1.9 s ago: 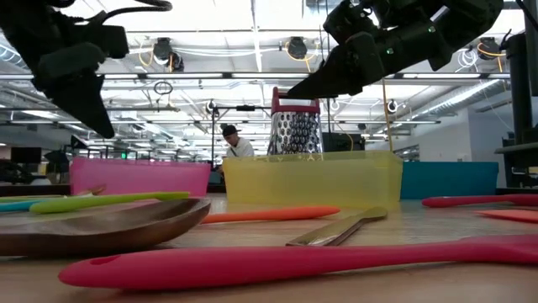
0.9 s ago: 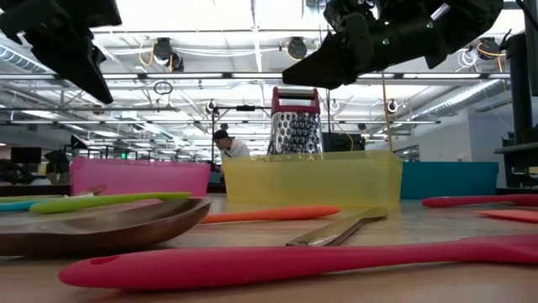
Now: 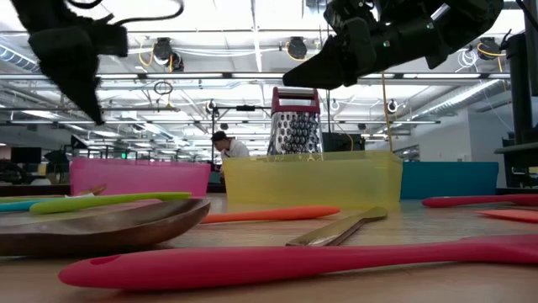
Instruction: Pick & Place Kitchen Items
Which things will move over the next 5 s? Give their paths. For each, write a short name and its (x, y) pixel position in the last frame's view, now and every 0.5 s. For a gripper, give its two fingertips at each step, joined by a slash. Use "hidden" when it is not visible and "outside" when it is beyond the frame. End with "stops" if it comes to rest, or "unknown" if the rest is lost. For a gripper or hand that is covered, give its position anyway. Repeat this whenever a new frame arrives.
robot's left gripper: (101, 125)/(99, 123) (56, 166)/(55, 164) (43, 197)/(42, 195) (41, 212)/(41, 211) (55, 217)/(58, 217) (69, 216)/(71, 217) (72, 211)/(75, 212) (72, 213)/(75, 214) (78, 213)/(79, 213) (89, 204)/(89, 204) (88, 207)/(89, 207)
robot's right gripper: (284, 78)/(284, 82) (287, 85)/(286, 88) (286, 82)/(285, 86) (286, 82)/(285, 86) (286, 82)/(285, 86) (286, 82)/(285, 86) (285, 81)/(285, 85) (284, 79)/(284, 82) (283, 76)/(283, 79) (282, 72)/(282, 75) (220, 78)/(221, 81)

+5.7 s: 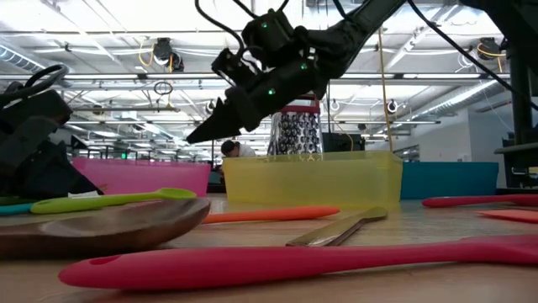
wooden knife 1: (64, 199) (64, 199) (64, 199) (64, 199) (64, 199) (64, 199) (64, 199) (64, 199) (76, 195) (96, 187) (124, 173)
robot's left gripper: (86, 209)/(91, 207) (83, 200)/(85, 196) (73, 208)/(73, 206) (88, 201)/(89, 200) (84, 209)/(83, 212) (81, 218)/(82, 222) (83, 219)/(84, 220) (96, 214)/(97, 214) (111, 200)/(112, 199) (136, 181)/(137, 180) (142, 168)/(144, 166)
robot's right gripper: (190, 137)/(192, 137) (190, 139)/(191, 137) (187, 134)/(189, 132) (187, 134)/(189, 132) (187, 134)/(189, 132) (186, 133)/(188, 131) (185, 130)/(187, 128) (186, 133)/(185, 133) (184, 138)/(182, 135) (195, 154)/(190, 149) (197, 164)/(191, 153)

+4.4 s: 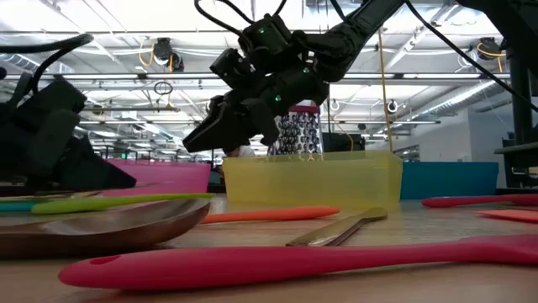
wooden knife 1: (87, 190) (122, 175) (130, 165) (129, 163) (125, 162) (181, 154) (251, 144) (312, 140) (330, 158) hidden hidden
robot's left gripper: (132, 185)/(134, 184) (141, 171)/(143, 169) (146, 161)/(147, 158) (152, 157)/(154, 154) (159, 153)/(161, 149) (167, 115)/(169, 112) (168, 101)/(169, 97) (173, 104)/(175, 101) (181, 108)/(183, 105) stops
robot's right gripper: (189, 146)/(186, 143) (197, 163)/(192, 153) (198, 165)/(193, 154) (195, 159)/(195, 158) (193, 160)/(193, 160) (221, 146)/(221, 146) (278, 104)/(278, 104) (340, 146)/(340, 146) (345, 172)/(346, 172) (341, 177)/(341, 176) (324, 165)/(325, 164)

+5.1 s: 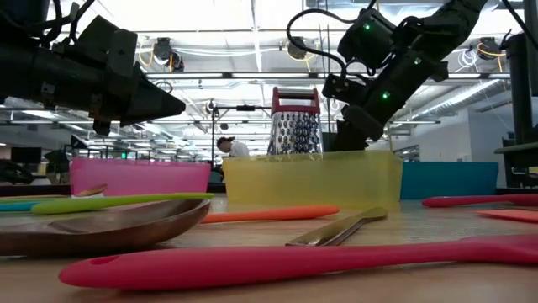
wooden knife 2: (528, 206) (528, 206) (528, 206) (528, 206) (528, 206) (528, 206) (528, 206) (528, 206) (528, 206) (520, 205) (510, 205)
small red silicone spatula: (488, 200) (488, 200) (488, 200) (488, 200) (488, 200) (488, 200) (488, 200) (488, 200) (488, 200) (477, 198) (467, 197)
robot's left gripper: (183, 109)/(185, 106) (198, 110)/(200, 108) (218, 94)/(218, 91) (244, 82)/(243, 76) (269, 77)/(273, 71) (267, 83)/(273, 79) (266, 87)/(272, 82) (264, 94)/(270, 90) (264, 97)/(270, 93) (263, 104)/(269, 102) (263, 105)/(269, 102)
robot's right gripper: (323, 164)/(324, 162) (321, 140)/(322, 138) (328, 96)/(329, 102) (348, 97)/(348, 105) (403, 101)/(401, 115) (522, 140)/(525, 160) outside outside outside outside outside

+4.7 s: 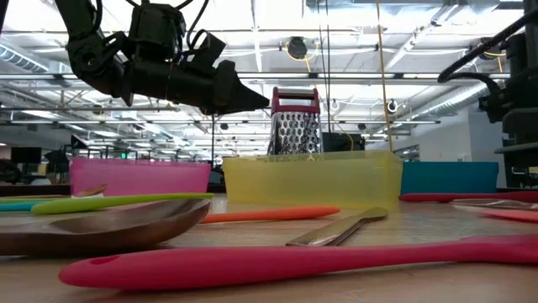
wooden knife 2: (514, 205) (508, 205) (508, 205) (508, 205) (508, 205) (508, 205) (503, 206) (489, 208) (480, 209) stops
robot's left gripper: (263, 104)/(269, 102) (263, 105)/(269, 101) (262, 112)/(268, 109) (262, 112)/(268, 109) (261, 113)/(268, 108) (261, 113)/(268, 108) (262, 113)/(269, 106) (265, 109)/(271, 101) (266, 106)/(271, 97) (313, 32)/(314, 20) (339, 53)/(343, 44)
robot's right gripper: outside outside outside outside outside outside outside (522, 236)/(534, 232) (523, 235)/(527, 233) outside outside

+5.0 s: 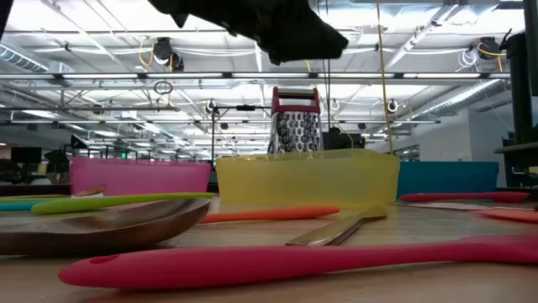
wooden knife 2: (483, 208) (488, 205) (487, 204) (481, 203) (479, 194) (474, 173) (451, 122) (359, 98) (304, 132) (301, 165) hidden
yellow plastic bin: (308, 181) (308, 181) (308, 181) (308, 181) (306, 181) (302, 182) (292, 182) (287, 182) stops
robot's left gripper: (339, 53)/(343, 44) (345, 71)/(350, 64) (369, 69)/(371, 59) (429, 136)/(432, 138) (430, 142)/(432, 145) (425, 115)/(428, 114) (337, 67)/(339, 60) (266, 1)/outside outside outside outside
robot's right gripper: outside outside outside outside outside outside (492, 130)/(492, 130) (366, 87)/(366, 87) (313, 134)/(314, 134) (317, 161)/(318, 161) (328, 172)/(329, 172)

